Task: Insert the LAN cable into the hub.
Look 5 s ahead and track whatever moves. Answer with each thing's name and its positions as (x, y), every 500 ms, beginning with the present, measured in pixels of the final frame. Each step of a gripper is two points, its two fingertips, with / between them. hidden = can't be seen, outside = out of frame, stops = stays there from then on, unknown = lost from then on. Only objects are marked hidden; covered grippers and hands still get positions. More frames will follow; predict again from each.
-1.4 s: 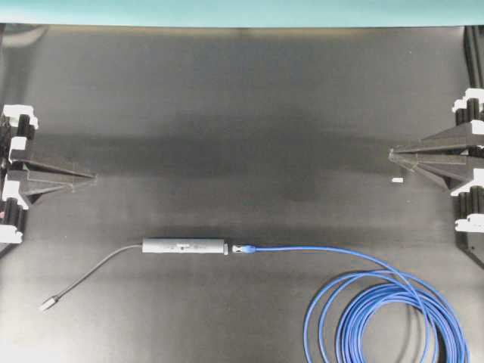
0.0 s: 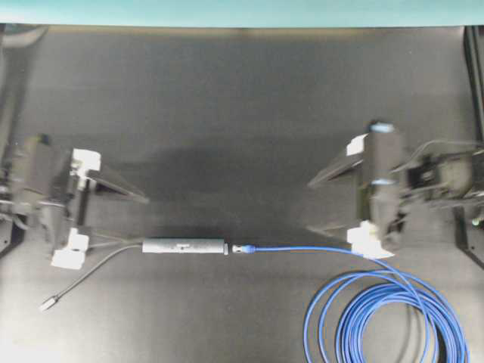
silver USB hub: (184, 246) (184, 246) (184, 246) (181, 242) (177, 236) (176, 234) (176, 237) (175, 236) (180, 231) (182, 230) (187, 232)
blue LAN cable plug: (244, 249) (244, 249) (244, 249) (244, 249) (244, 249) (244, 249) (244, 247) (244, 232) (236, 234) (236, 234) (240, 237)
left gripper: (148, 200)/(138, 242) (168, 214)/(162, 250) (188, 228)/(186, 259) (193, 231)/(193, 257) (188, 226)/(188, 248) (187, 225)/(187, 244) (188, 228)/(187, 247) (186, 227)/(186, 247) (191, 221)/(191, 241) (194, 221)/(194, 240) (199, 224)/(198, 243)
right gripper: (309, 184)/(306, 228) (299, 199)/(297, 241) (290, 214)/(289, 254) (278, 222)/(276, 261) (262, 226)/(260, 264) (253, 233)/(251, 269) (248, 242)/(247, 253) (250, 228)/(249, 238) (242, 229)/(241, 240) (242, 229)/(240, 240) (246, 232)/(244, 243)

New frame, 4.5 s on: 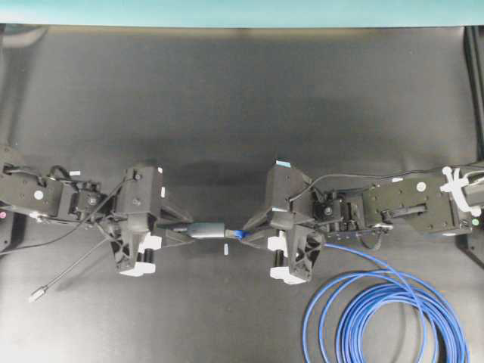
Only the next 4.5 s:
silver USB hub: (182, 230) (187, 232) (192, 236) (196, 238) (196, 238) (196, 238) (195, 238) (193, 239) stops
blue LAN cable plug: (236, 234) (240, 237) (243, 240) (242, 244) (240, 244) stops
left gripper: (194, 221)/(194, 240) (199, 224)/(198, 243) (204, 228)/(202, 247) (208, 231)/(205, 248) (208, 231)/(206, 249) (209, 232)/(207, 249) (209, 232)/(206, 249) (200, 229)/(197, 252) (192, 226)/(188, 255) (185, 223)/(180, 258)
right gripper: (242, 229)/(240, 240) (246, 232)/(244, 243) (249, 236)/(248, 246) (248, 240)/(246, 250) (245, 240)/(243, 250) (243, 240)/(241, 250) (242, 239)/(241, 250) (248, 233)/(246, 252) (253, 227)/(251, 254) (258, 222)/(255, 256)

